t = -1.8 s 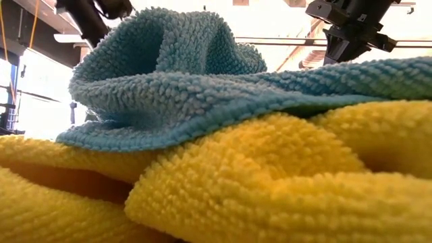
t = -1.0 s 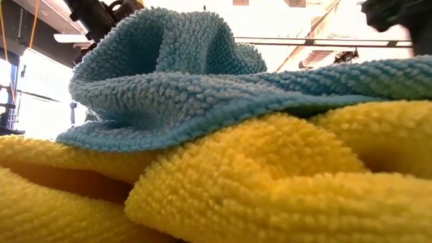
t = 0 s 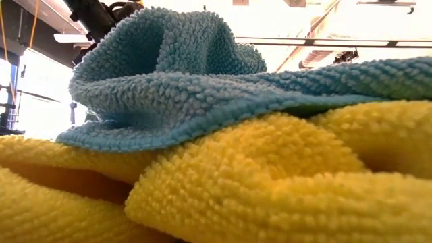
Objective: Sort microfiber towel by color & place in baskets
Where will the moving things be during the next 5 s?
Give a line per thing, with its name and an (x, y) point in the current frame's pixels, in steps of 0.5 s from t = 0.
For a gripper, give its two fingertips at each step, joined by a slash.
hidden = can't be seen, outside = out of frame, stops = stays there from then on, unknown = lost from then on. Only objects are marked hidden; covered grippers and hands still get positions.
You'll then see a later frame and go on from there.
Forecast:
yellow microfiber towel: hidden hidden (368, 35) (280, 36) hidden hidden hidden hidden hidden hidden hidden
robot's right gripper: outside outside (405, 66)/(406, 67) (268, 38)/(268, 38) (249, 87)/(249, 87) (237, 131)/(237, 131) (229, 148)/(239, 149) (226, 104)/(238, 106) (245, 136)/(258, 135) (240, 141)/(253, 143) (247, 97)/(258, 97)

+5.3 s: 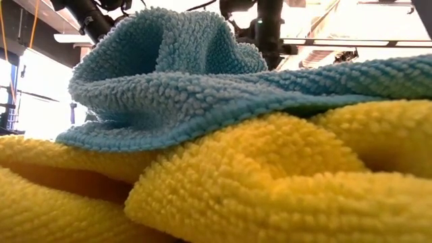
blue microfiber towel: (213, 84) (213, 84) (213, 84) (213, 84) (213, 84) (219, 79) (240, 59) (203, 51) (148, 66) (134, 93) (132, 108)
yellow microfiber towel: (236, 184) (236, 184) (236, 184) (236, 184) (236, 184) (236, 182) (235, 176) stops
robot's left gripper: (134, 81)/(139, 76) (136, 72)/(143, 65) (181, 43)/(190, 34) (213, 51)/(229, 40) (201, 86)/(221, 73) (207, 95)/(211, 92) (223, 34)/(223, 34) outside (140, 12)/(140, 12) (149, 70)/(149, 70) (147, 121)/(147, 121)
robot's right gripper: (262, 98)/(263, 98) (319, 98)/(319, 98) (347, 99)/(347, 99) (355, 100)/(355, 100) (366, 103)/(366, 103) (365, 102)/(365, 102) (365, 102)/(365, 102) (360, 101)/(360, 101) (355, 100)/(355, 100) (350, 97)/(350, 97) (349, 97)/(349, 97)

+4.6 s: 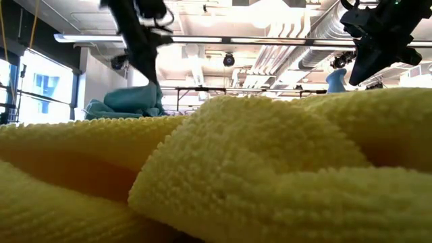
blue microfiber towel: (134, 99) (132, 110) stops
yellow microfiber towel: (234, 173) (234, 173) (234, 173) (234, 173) (234, 173) (234, 173) (234, 173) (234, 173) (234, 173) (241, 169) (250, 163)
robot's left gripper: (154, 82)/(154, 82) (148, 128)/(148, 128) (149, 138)/(155, 137) (147, 106)/(153, 104) (141, 84)/(147, 81) (140, 80)/(147, 76) (124, 66)/(123, 61) (69, 67)/(61, 63) (57, 64)/(45, 60) (58, 62)/(46, 58) (82, 53)/(75, 49)
robot's right gripper: (350, 97)/(350, 97) (348, 96)/(348, 96) (347, 96)/(347, 96) (349, 97)/(349, 97) (348, 97)/(348, 97) (322, 78)/(322, 78) (283, 36)/(283, 36) (286, 69)/(287, 70) (350, 96)/(329, 115) outside/(280, 217) (275, 178)/(275, 176)

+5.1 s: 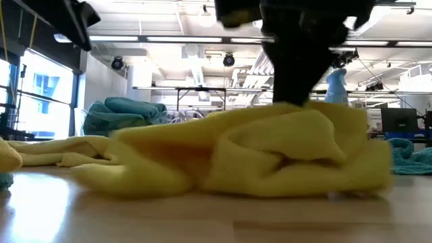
yellow microfiber towel: (235, 124) (235, 124) (235, 124) (234, 125) (232, 130) (228, 132) stops
yellow microfiber towel: (248, 153) (271, 96) (295, 79) (268, 101) (247, 117) (243, 124) (244, 118) stops
robot's left gripper: (91, 49)/(84, 44) (100, 60)/(97, 57) (95, 77)/(94, 75) (101, 81)/(103, 79) (101, 81)/(104, 79) (103, 81)/(105, 79) (103, 81)/(105, 79) (97, 82)/(99, 79) (89, 80)/(92, 76) (81, 72)/(83, 67) (99, 67)/(104, 63)
robot's right gripper: (274, 147)/(274, 147) (283, 85)/(283, 85) (309, 70)/(309, 70) (257, 95)/(257, 95) (242, 128)/(242, 128) (237, 152)/(239, 152) (238, 136)/(243, 137) (247, 110)/(253, 111) (265, 81)/(272, 82) (315, 91)/(327, 97) (377, 122)/(382, 128)

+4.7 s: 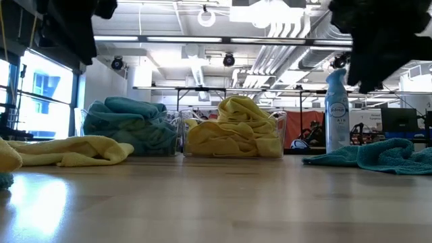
yellow microfiber towel: (244, 115) (244, 115) (244, 115) (244, 115) (244, 115) (245, 117) (247, 120) (248, 122) (248, 120) (248, 121) (250, 124)
yellow microfiber towel: (72, 152) (77, 152) (82, 152) (105, 145) (181, 93) (214, 84) (221, 106) (223, 116) (223, 111) (222, 115) (224, 123)
robot's left gripper: (91, 63)/(94, 57) (106, 82)/(113, 80) (92, 135)/(100, 137) (118, 151)/(119, 151) (195, 51)/(195, 51) (216, 60)/(216, 60) (218, 113)/(218, 113) (220, 127)/(223, 126) (215, 93)/(219, 92) (233, 100)/(237, 98) (219, 139)/(224, 139)
robot's right gripper: (346, 102)/(357, 109) (389, 128)/(389, 130) (394, 105)/(393, 107) (397, 110)/(396, 112) (381, 109)/(380, 111) (365, 112)/(365, 114) (356, 114)/(357, 116) (353, 115)/(354, 117) (354, 117)/(355, 118) stops

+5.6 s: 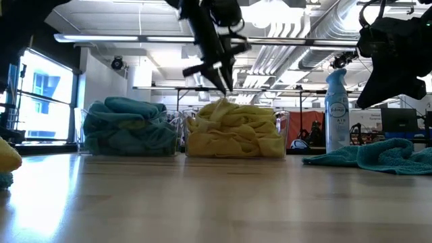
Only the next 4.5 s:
blue microfiber towel: (385, 157) (384, 158) (384, 159) (369, 158) (290, 115) (249, 77) (220, 42) (172, 45) (142, 69) (145, 93)
robot's left gripper: (225, 93)/(230, 92) (226, 64)/(231, 62) (203, 82)/(207, 78) (167, 68)/(169, 66) (174, 58)/(177, 52) (210, 21)/(214, 7) (206, 22)/(207, 20) (149, 11)/(149, 11) (150, 32)/(150, 32) (156, 92)/(156, 92)
robot's right gripper: (356, 119)/(357, 120) (366, 127)/(367, 130) (403, 178)/(402, 174) (381, 188)/(385, 189) (289, 106)/(290, 108) (236, 17)/(236, 18) (224, 12)/(225, 14) (229, 19)/(236, 28) (230, 23)/(236, 32) (249, 43)/(256, 52)

